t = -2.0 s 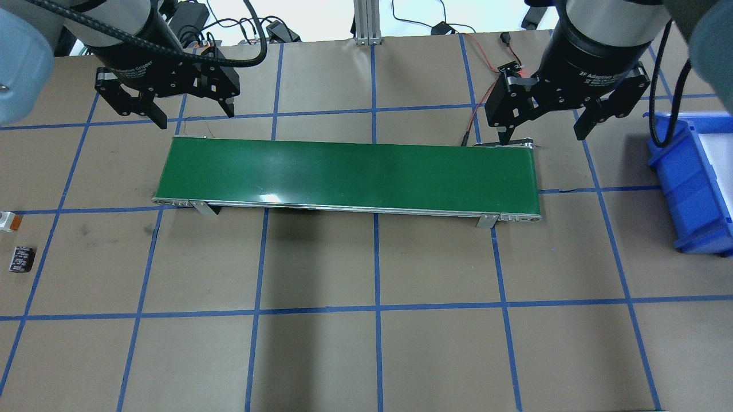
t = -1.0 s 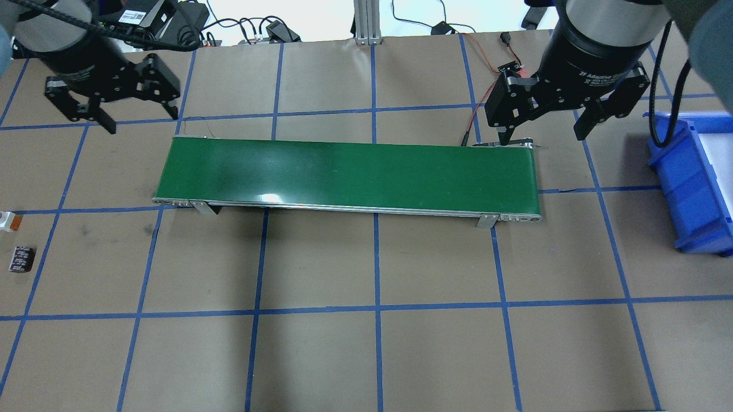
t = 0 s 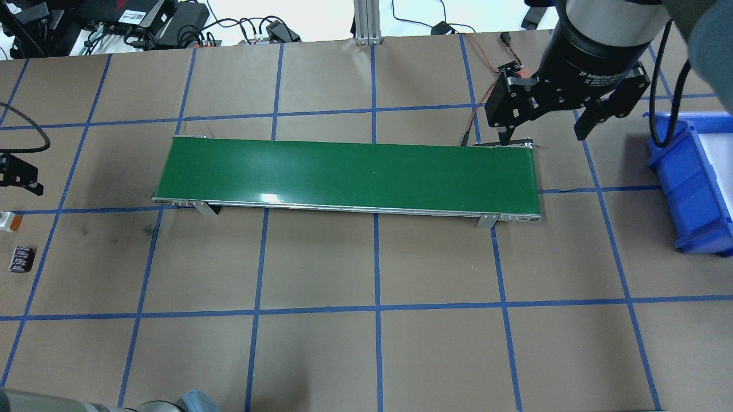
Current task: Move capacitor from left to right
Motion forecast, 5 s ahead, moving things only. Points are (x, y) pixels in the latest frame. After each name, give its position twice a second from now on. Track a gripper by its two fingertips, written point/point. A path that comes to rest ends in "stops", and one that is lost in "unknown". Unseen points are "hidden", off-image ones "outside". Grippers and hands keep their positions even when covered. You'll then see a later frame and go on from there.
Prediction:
black capacitor: (22, 259) (22, 259) (22, 259) (22, 259) (21, 259) (23, 241) (55, 192) (119, 157) (170, 142) (179, 139) (186, 150)
robot's left gripper: outside/(41, 191) outside/(33, 225) outside/(35, 241) (4, 258)/(41, 250) (5, 270)/(30, 265) outside/(9, 254) (31, 191)/(47, 194) (115, 155)/(131, 157) (162, 146)/(177, 147) (172, 144)/(187, 145) (179, 156)/(194, 157)

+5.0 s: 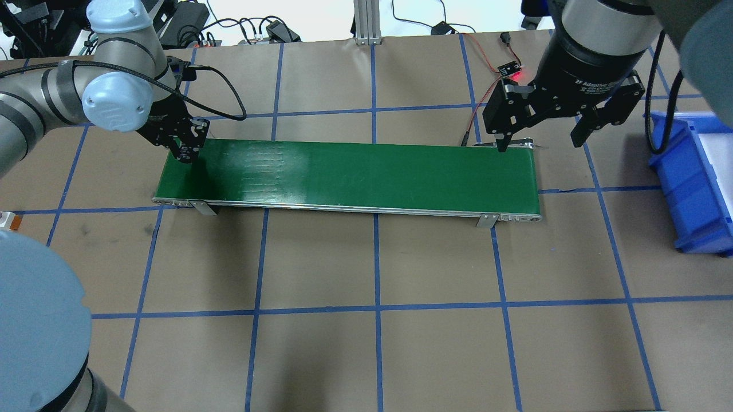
black capacitor: (187, 151) (193, 159) (211, 160) (236, 161) (251, 162) (270, 163) (289, 164) (306, 165) (326, 166) (344, 166) (362, 166)
robot's left gripper: (179, 157)/(195, 157) (184, 165)/(199, 165) (189, 163)/(221, 163) (168, 145)/(217, 143) (171, 122)/(227, 117) (170, 117)/(229, 111) stops
robot's right gripper: (503, 145)/(571, 141) (502, 145)/(570, 141) (503, 144)/(571, 140) (506, 147)/(573, 142) (490, 161)/(547, 155) (465, 166)/(510, 165) (462, 171)/(502, 178) stops

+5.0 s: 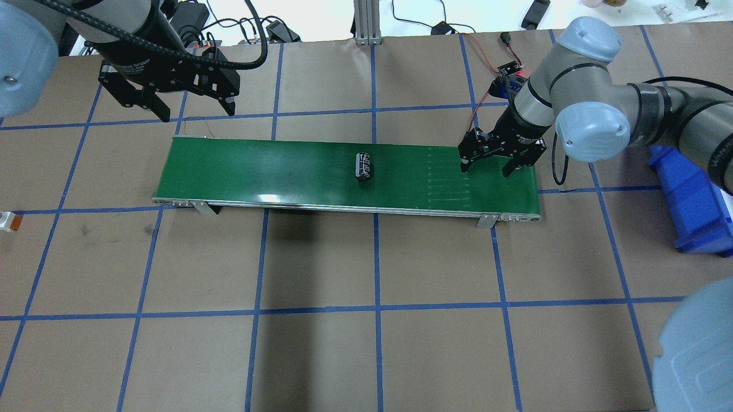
black capacitor: (363, 166) (383, 167) (402, 168) (422, 169) (442, 169) (460, 170) (478, 171) (496, 163) (533, 133) (621, 115) (671, 139)
robot's right gripper: (463, 170)/(502, 175) (462, 169)/(501, 175) (462, 170)/(500, 175) (462, 170)/(500, 176) (461, 170)/(499, 176) (461, 171)/(499, 177) (463, 172)/(497, 177) (473, 173)/(487, 175) (504, 139)/(520, 139) (616, 116)/(631, 110) (730, 136)/outside

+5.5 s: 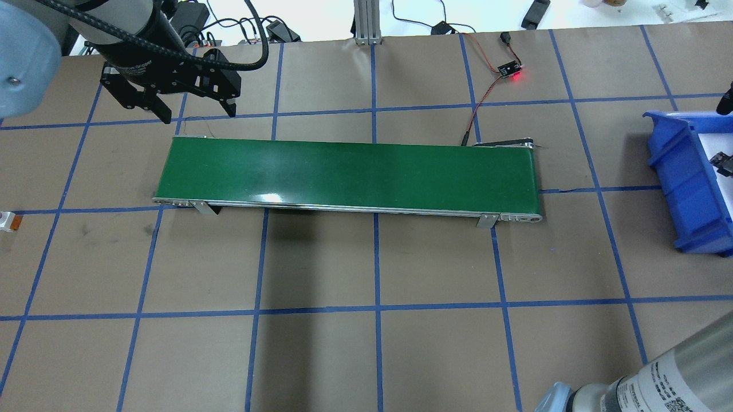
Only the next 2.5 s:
robot's right gripper: (723, 171)/(731, 161) (724, 174)/outside outside (665, 140)/(709, 120) (537, 139)/(594, 127) (463, 133)/(522, 124)

